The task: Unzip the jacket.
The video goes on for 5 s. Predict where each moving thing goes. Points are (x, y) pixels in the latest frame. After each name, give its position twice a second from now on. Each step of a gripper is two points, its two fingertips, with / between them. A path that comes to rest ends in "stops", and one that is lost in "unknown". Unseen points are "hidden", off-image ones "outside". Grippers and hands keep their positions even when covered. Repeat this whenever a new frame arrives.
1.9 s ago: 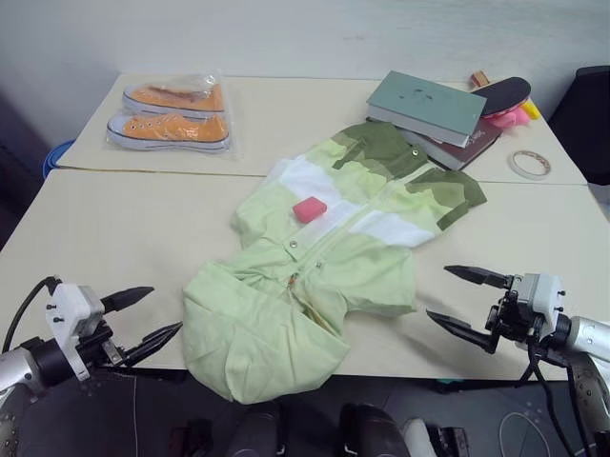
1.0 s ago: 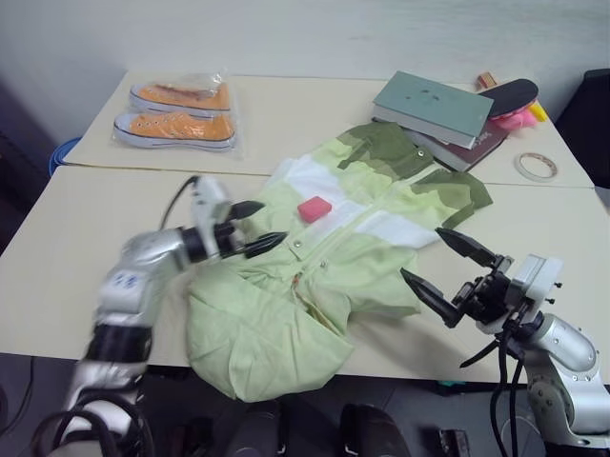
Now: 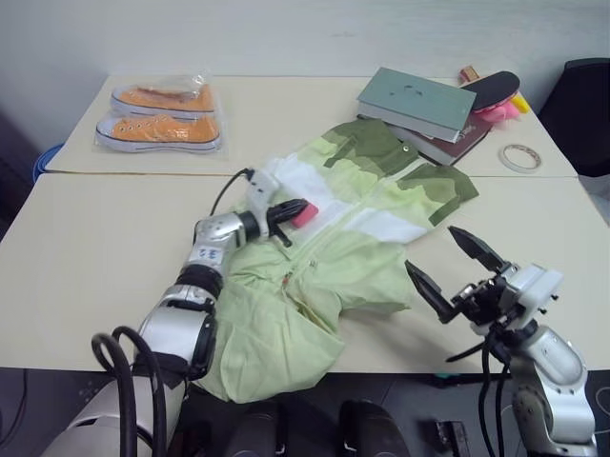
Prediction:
pink sponge block: (302, 213) (306, 209) (307, 208) (295, 203) (215, 230) (119, 266) (99, 274) (93, 275) stops
green and white hooded jacket: (322, 259) (322, 259) (322, 259) (322, 259) (318, 259) (312, 260) (309, 260) (304, 263) (303, 265) (306, 263) (309, 260)
orange plush zipper charm: hidden hidden hidden hidden hidden hidden hidden hidden hidden (264, 289) (277, 218)
left gripper: (306, 201)/(308, 205) (298, 191)/(312, 217) (300, 189)/(320, 216) (293, 196)/(305, 205) (209, 206)/(232, 215) (107, 217)/(147, 230) (207, 239)/(232, 277) (241, 289)/(255, 330) (227, 293)/(244, 336) (230, 292)/(247, 337) (237, 283)/(256, 325)
right gripper: (448, 227)/(405, 261) (438, 230)/(398, 265) (442, 227)/(400, 262) (436, 211)/(391, 250) (391, 209)/(360, 254) (337, 210)/(325, 262) (298, 255)/(302, 301) (267, 289)/(289, 329) (259, 303)/(277, 325) (271, 256)/(274, 260) (315, 207)/(314, 215)

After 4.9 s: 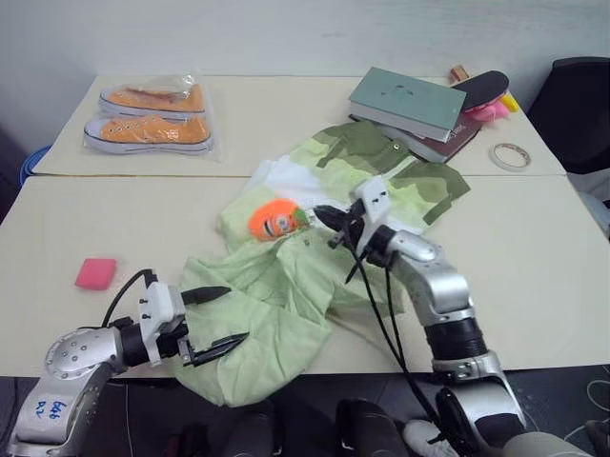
pink sponge block: (93, 275) (93, 275) (93, 275) (90, 278) (88, 279) (94, 275) (100, 271) (104, 268) (104, 268) hidden (99, 270)
green and white hooded jacket: (309, 260) (308, 260) (310, 260) (307, 261) (307, 262) (321, 262) (335, 262) (341, 266) (339, 273) stops
orange plush zipper charm: (276, 220) (282, 210) (289, 202) (286, 203) (285, 205) (300, 208) (314, 211) (326, 219) (329, 227) (321, 224) (338, 223)
left gripper: (232, 289)/(250, 333) (258, 256)/(282, 290) (283, 240)/(312, 264) (269, 271)/(291, 308) (254, 294)/(269, 340) (238, 293)/(251, 324) (221, 291)/(232, 308) (200, 286)/(210, 296) (189, 260)/(201, 285) (230, 236)/(244, 277) (276, 245)/(293, 279)
right gripper: (314, 208)/(315, 213) (320, 200)/(310, 221) (307, 186)/(284, 212) (386, 180)/(362, 212) (447, 193)/(429, 230) (450, 229)/(438, 254) (452, 266)/(446, 279) (449, 304)/(441, 317) (434, 278)/(421, 311) (380, 201)/(375, 246) (319, 206)/(316, 231)

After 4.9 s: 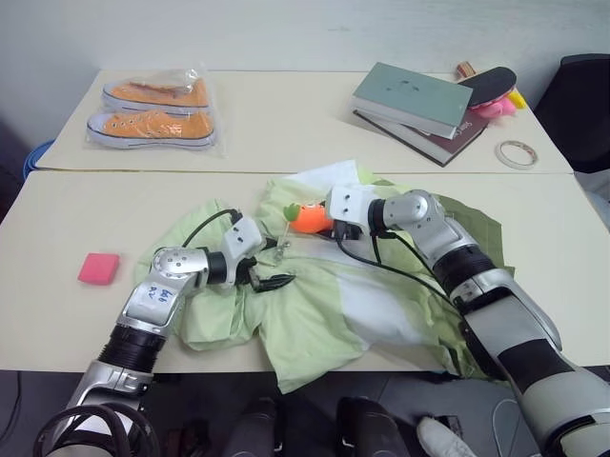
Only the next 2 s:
pink sponge block: (98, 268) (100, 277) (103, 286) stops
green and white hooded jacket: (334, 270) (340, 276) (347, 281) stops
orange plush zipper charm: (311, 218) (445, 244) (578, 270) (603, 264) (599, 273)
left gripper: (278, 243)/(295, 277) (269, 254)/(285, 288) (259, 266)/(275, 300) (253, 267)/(267, 300) (248, 263)/(262, 297)

